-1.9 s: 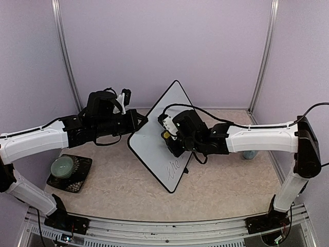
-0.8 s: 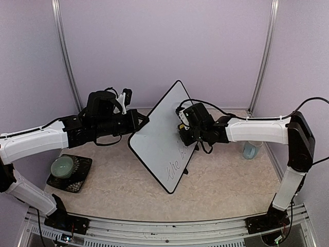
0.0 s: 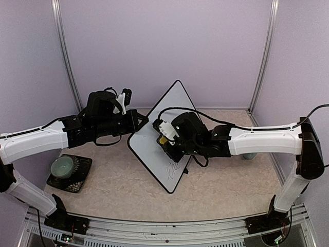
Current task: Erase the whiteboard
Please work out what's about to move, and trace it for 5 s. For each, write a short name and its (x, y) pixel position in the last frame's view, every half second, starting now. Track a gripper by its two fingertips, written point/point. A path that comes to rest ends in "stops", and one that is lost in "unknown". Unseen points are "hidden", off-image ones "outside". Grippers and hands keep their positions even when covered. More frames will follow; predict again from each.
yellow and black eraser: (163, 143) (187, 119) (184, 126) (171, 138) (165, 145) (179, 128) (187, 121) (190, 113) (187, 108) (184, 114) (187, 126)
robot's right gripper: (163, 148)/(166, 144) (183, 125)/(187, 122) (185, 130)/(189, 127) (171, 139)/(175, 136) (155, 162)/(158, 157) (187, 121)/(191, 119) (193, 122)/(198, 120) (187, 116)/(191, 114) (185, 109)/(189, 107) (180, 113)/(183, 112) (185, 130)/(188, 128)

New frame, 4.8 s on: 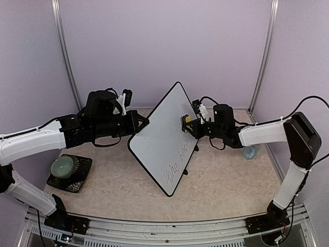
yellow and black eraser: (187, 123) (188, 133) (186, 129) (184, 125) (182, 122) (184, 123) (184, 118) (181, 106) (184, 113) stops
robot's right gripper: (183, 126)/(187, 125) (185, 136)/(188, 134) (178, 110)/(182, 109) (179, 122)/(183, 121) (178, 121)/(182, 120) (175, 110)/(179, 109) (183, 126)/(187, 125) (178, 107)/(182, 106) (185, 122)/(188, 121) (180, 110)/(184, 109) (183, 119)/(187, 118)

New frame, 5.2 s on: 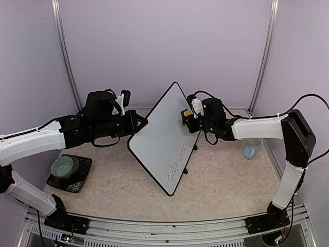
yellow and black eraser: (186, 118) (184, 109) (187, 121) (187, 121) (187, 121) (189, 116) (178, 120) (185, 117) (190, 115) (183, 114) (185, 112)
robot's right gripper: (184, 120)/(187, 119) (181, 111)/(185, 110) (185, 124)/(188, 123) (179, 123)/(183, 121) (184, 123)/(188, 122) (189, 119)/(193, 118) (176, 124)/(180, 122) (183, 120)/(187, 118) (188, 118)/(192, 117) (174, 117)/(179, 115) (184, 115)/(188, 114)

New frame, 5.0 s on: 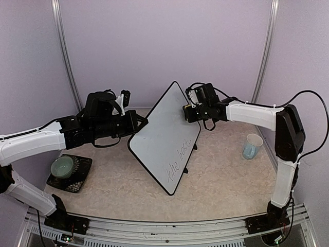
yellow and black eraser: (188, 112) (181, 117) (175, 119) (177, 115) (166, 123) (154, 135) (150, 140) (149, 146) (148, 153) (154, 141) (154, 136)
robot's right gripper: (185, 115)/(189, 114) (181, 122)/(185, 120) (172, 124)/(176, 122) (177, 118)/(181, 116) (164, 126)/(169, 123) (152, 139)/(156, 135) (149, 144)/(153, 140) (149, 154)/(153, 149) (147, 158)/(151, 153) (156, 140)/(160, 136) (154, 138)/(157, 135)

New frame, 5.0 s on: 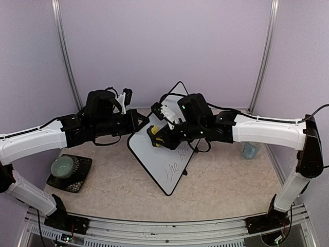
yellow and black eraser: (154, 136) (151, 140) (181, 132) (190, 133) (199, 121) (205, 115) (203, 117) (196, 119) (195, 120) (192, 124) (181, 132)
robot's left gripper: (147, 121)/(148, 121) (148, 121)/(149, 121) (148, 121)/(153, 119) (140, 116)/(149, 112) (129, 132)/(140, 127) (130, 139)/(141, 136) (136, 137)/(138, 136) (137, 135)/(138, 135) (137, 135)/(138, 135) (137, 135)/(138, 135) (135, 133)/(136, 133)
robot's right gripper: (152, 140)/(156, 137) (150, 142)/(153, 139) (180, 134)/(184, 133) (188, 136)/(192, 134) (204, 114)/(209, 113) (203, 116)/(208, 116) (201, 119)/(206, 118) (196, 123)/(200, 122) (194, 121)/(199, 120) (195, 123)/(198, 121) (178, 135)/(182, 133)

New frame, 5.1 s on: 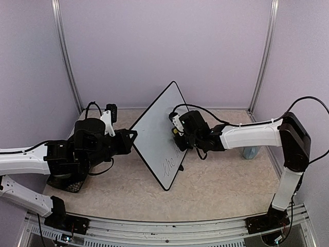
yellow and black eraser: (177, 134) (173, 135) (181, 130) (175, 137) (166, 154) (165, 167) (166, 177) (168, 181) (166, 174) (165, 167) (173, 174)
robot's right gripper: (176, 137)/(180, 135) (168, 140)/(172, 137) (187, 131)/(191, 129) (172, 139)/(176, 136) (163, 156)/(167, 152) (163, 174)/(166, 170) (165, 181)/(168, 178) (169, 188)/(172, 185) (165, 178)/(168, 174) (164, 167)/(167, 163) (172, 180)/(175, 176)

